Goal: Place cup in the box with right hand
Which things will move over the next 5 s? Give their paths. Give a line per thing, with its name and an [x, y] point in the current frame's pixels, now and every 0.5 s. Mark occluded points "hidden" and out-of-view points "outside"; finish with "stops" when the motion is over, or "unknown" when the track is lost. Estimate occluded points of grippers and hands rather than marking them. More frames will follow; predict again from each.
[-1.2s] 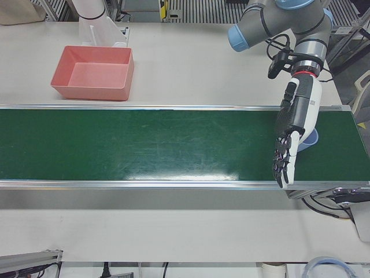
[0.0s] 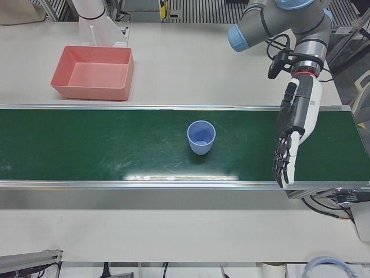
blue plastic cup: [201, 137] [162, 137] [123, 137] [85, 137] [66, 137] hidden hidden hidden hidden hidden hidden

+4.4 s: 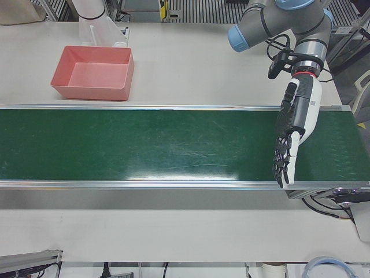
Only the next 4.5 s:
blue plastic cup: hidden hidden hidden hidden hidden hidden [82, 65] [79, 67] [77, 68] [75, 69]

